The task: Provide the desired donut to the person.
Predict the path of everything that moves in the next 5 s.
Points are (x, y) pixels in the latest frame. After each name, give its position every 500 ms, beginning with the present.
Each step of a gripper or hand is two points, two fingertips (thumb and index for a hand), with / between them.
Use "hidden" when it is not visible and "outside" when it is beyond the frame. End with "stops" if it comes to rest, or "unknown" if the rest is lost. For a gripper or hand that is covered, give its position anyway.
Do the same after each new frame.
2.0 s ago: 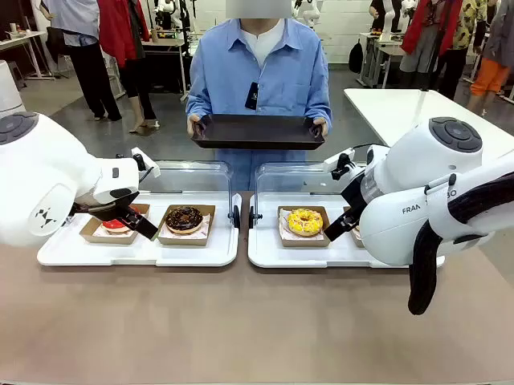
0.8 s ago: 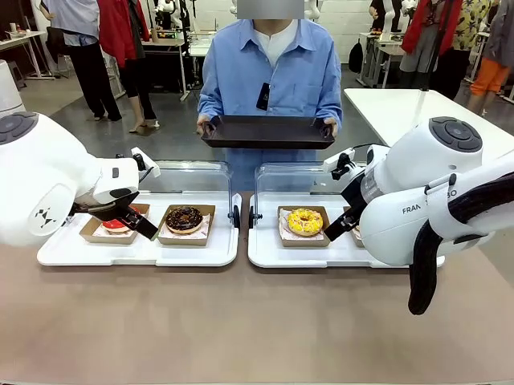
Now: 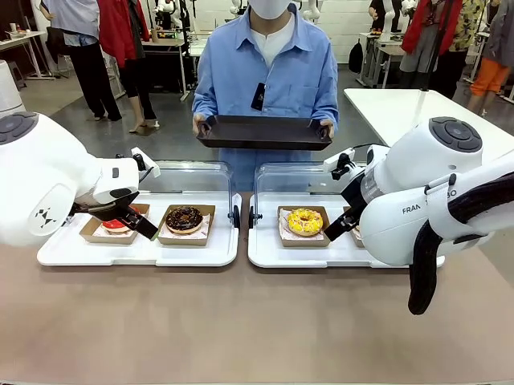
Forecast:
black serving tray: (263, 132) (256, 132) (255, 132) (254, 131) (254, 132) (254, 132) (253, 132) (252, 132) (251, 132) stops
hand on the left: (204, 120)/(198, 136) (196, 120)/(190, 136) (196, 120)/(190, 135) (194, 120)/(188, 134) (194, 120)/(188, 136) (194, 121)/(188, 138) (193, 121)/(187, 136) (193, 120)/(187, 135) stops
hand on the right: (320, 123)/(330, 137) (313, 121)/(323, 136) (312, 120)/(322, 134) (310, 119)/(320, 133) (310, 120)/(320, 134) (311, 120)/(320, 135) (310, 120)/(320, 134) (310, 119)/(319, 134) (309, 119)/(318, 134) (310, 116)/(318, 130) (321, 101)/(321, 100)
robot's left gripper: (155, 236)/(130, 218) (142, 165)/(114, 142) (137, 130)/(106, 107) (137, 130)/(106, 107) (144, 139)/(121, 117) (93, 137)/(94, 120) (31, 143)/(41, 124) (5, 145)/(17, 126) outside/(5, 124) stops
robot's right gripper: (356, 217)/(329, 235) (374, 158)/(342, 178) (403, 102)/(366, 124) (403, 104)/(366, 125) (391, 110)/(362, 129) (412, 117)/(402, 133) (456, 135)/(458, 149) (490, 137)/(498, 150) (504, 131)/(512, 146) stops

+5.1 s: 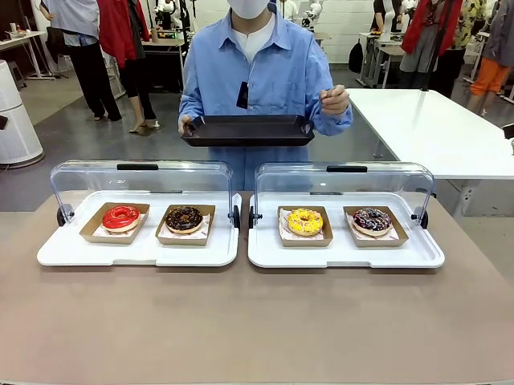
black serving tray: (247, 131) (245, 127) (240, 127) (234, 128) (234, 130) (237, 130) (243, 129) stops
hand on the left: (190, 120)/(183, 134) (189, 118)/(182, 132) (183, 118)/(176, 133) (177, 119)/(170, 134) (177, 120)/(170, 135) (181, 119)/(173, 134) (186, 118)/(178, 133) stops
hand on the right: (323, 98)/(321, 94) (308, 122)/(307, 141) (301, 129)/(301, 153) (296, 131)/(298, 156) (297, 129)/(298, 154) (298, 127)/(299, 152) stops
robot's right gripper: (506, 133)/outside (505, 133)/(512, 148) (506, 133)/(512, 148) (505, 133)/(512, 148) (505, 133)/(512, 148) (490, 133)/(501, 151) (427, 137)/(442, 158) (366, 159)/(372, 184) (352, 175)/(358, 201) (352, 173)/(359, 199) (347, 174)/(356, 202)

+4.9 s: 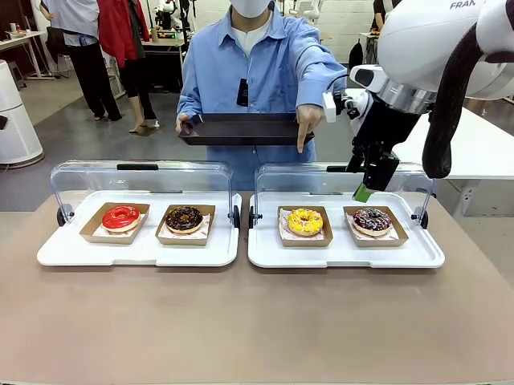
robot's right gripper: (351, 173)/(358, 200) (315, 193)/(325, 222) (294, 210)/(295, 234) (292, 214)/(292, 238) (289, 217)/(290, 240) (280, 224)/(284, 248) (284, 228)/(288, 253) (287, 234)/(291, 259) (292, 235)/(295, 260) (289, 233)/(291, 258) (290, 236)/(292, 254)

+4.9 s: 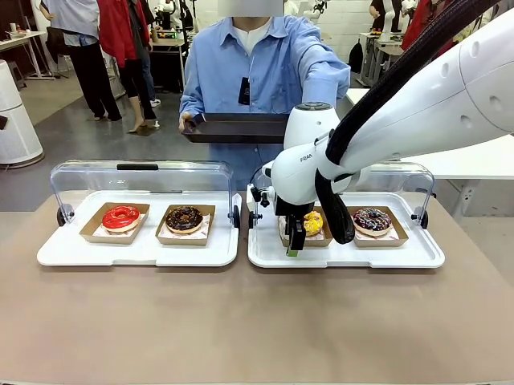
yellow donut in paper box: (304, 225) (304, 225) (304, 226) (307, 205) (310, 183) (312, 166) (311, 164) (311, 163) (311, 163) (311, 163) (307, 129)
black serving tray: (248, 128) (248, 129) (248, 130) (247, 131) (246, 133) (246, 133) (245, 131) (239, 132) (242, 145) stops
hand on the left: (190, 116)/(183, 132) (191, 117)/(183, 132) (191, 118)/(183, 133) (191, 119)/(182, 134) (190, 120)/(181, 134) (189, 120)/(181, 134) (187, 115)/(184, 131) (177, 114)/(174, 133) (165, 128)/(167, 149) stops
hand on the right: (308, 128)/(308, 152) (308, 128)/(308, 152) (308, 128)/(308, 152) (311, 126)/(311, 149) (314, 125)/(314, 146) (316, 124)/(316, 142) (312, 122)/(313, 139) (311, 120)/(312, 140) (315, 132)/(324, 148) (316, 132)/(324, 149) (321, 132)/(321, 151)
robot's right gripper: (290, 242)/(291, 251) (290, 245)/(290, 247) (290, 246)/(290, 246) (296, 247)/(296, 248) (295, 217)/(295, 218) (292, 176)/(292, 177) (291, 175)/(291, 176) (290, 175)/(290, 176) (290, 175)/(291, 175) (290, 175)/(291, 175) (284, 149)/(284, 150)

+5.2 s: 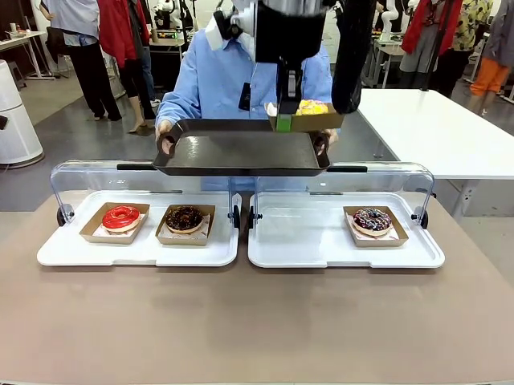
yellow donut in paper box: (305, 115) (295, 117) (295, 126) (295, 134) (297, 139) (298, 141) (297, 141) (294, 140) (291, 139) (288, 137) (287, 131)
black serving tray: (242, 148) (241, 146) (241, 146) (241, 148) (242, 150) (243, 149) (244, 147) (241, 146) (240, 145) (239, 143) (241, 136)
hand on the left: (165, 130)/(167, 152) (164, 129)/(166, 151) (164, 129)/(165, 151) (164, 130)/(165, 152) (165, 133)/(167, 154) (165, 132)/(167, 153) (165, 130)/(168, 151) (163, 128)/(165, 150) (161, 129)/(163, 149) (160, 128)/(163, 148) (166, 121)/(169, 140)
hand on the right: (323, 132)/(320, 152) (325, 130)/(319, 151) (328, 130)/(320, 151) (329, 132)/(321, 152) (331, 134)/(323, 154) (332, 133)/(324, 153) (332, 131)/(325, 151) (329, 129)/(323, 149) (322, 126)/(322, 146) (320, 124)/(319, 143) (317, 119)/(316, 137)
robot's right gripper: (282, 127)/(282, 128) (271, 128)/(271, 128) (275, 136)/(275, 137) (280, 146)/(280, 146) (280, 151)/(280, 152) (279, 141)/(279, 156) (279, 139)/(279, 157) (275, 133)/(275, 155) (289, 131)/(294, 155) (346, 160)/(357, 189) (361, 160)/(370, 187)

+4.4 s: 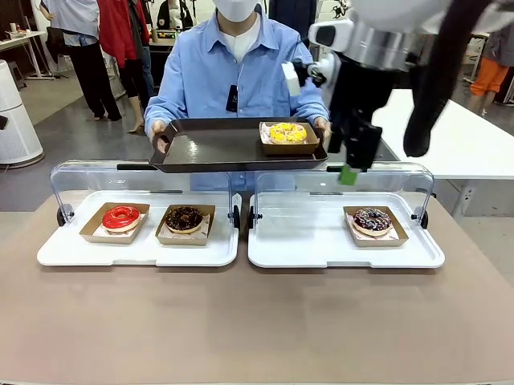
yellow donut in paper box: (288, 138) (288, 132) (287, 127) (290, 129) (292, 133) (293, 135) (291, 135) (289, 134) (287, 134) (284, 133) (281, 129)
black serving tray: (239, 144) (241, 138) (243, 131) (249, 134) (252, 137) (253, 139) (252, 139) (249, 138) (248, 138) (245, 136) (241, 134)
hand on the left: (159, 130)/(162, 150) (165, 123)/(168, 142) (170, 115)/(174, 134) (184, 121)/(186, 137) (191, 122)/(191, 139) (197, 124)/(193, 142) (197, 125)/(191, 142) (197, 125)/(189, 141) (198, 125)/(188, 142) (196, 123)/(186, 139) (194, 123)/(183, 139)
hand on the right: (320, 125)/(320, 144) (317, 120)/(316, 138) (314, 115)/(313, 132) (314, 120)/(314, 136) (316, 123)/(316, 140) (315, 125)/(318, 141) (314, 126)/(317, 142) (313, 124)/(316, 141) (325, 124)/(330, 141) (385, 120)/(396, 134) (386, 129)/(396, 151)
robot's right gripper: (336, 155)/(348, 184) (363, 160)/(371, 188) (360, 157)/(369, 186) (360, 158)/(369, 186) (360, 158)/(369, 186) (429, 141)/(451, 166) (496, 137)/outside (505, 152)/outside stops

